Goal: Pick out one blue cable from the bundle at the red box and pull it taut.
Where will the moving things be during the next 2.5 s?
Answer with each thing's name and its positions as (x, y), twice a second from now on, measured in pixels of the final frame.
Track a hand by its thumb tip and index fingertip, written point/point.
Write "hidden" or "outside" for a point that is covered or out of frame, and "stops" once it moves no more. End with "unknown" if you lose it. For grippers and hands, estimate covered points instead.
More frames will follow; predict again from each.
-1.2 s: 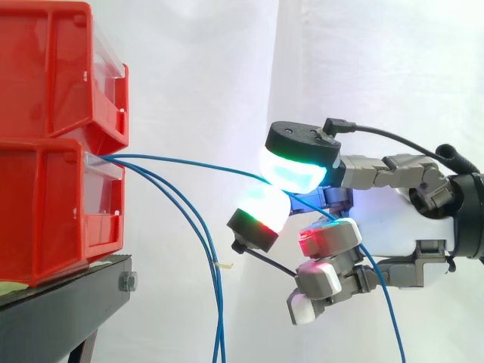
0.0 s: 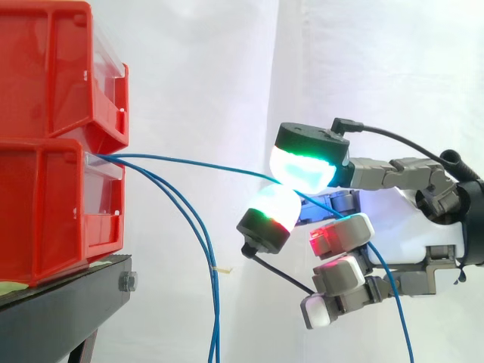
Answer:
blue cable: (295, 192) (307, 195) (318, 198) (325, 199) stops
robot hand: (300, 187)/(281, 193) (339, 196)/(319, 202) (378, 205)/(356, 212) (401, 211)/(378, 218) stops

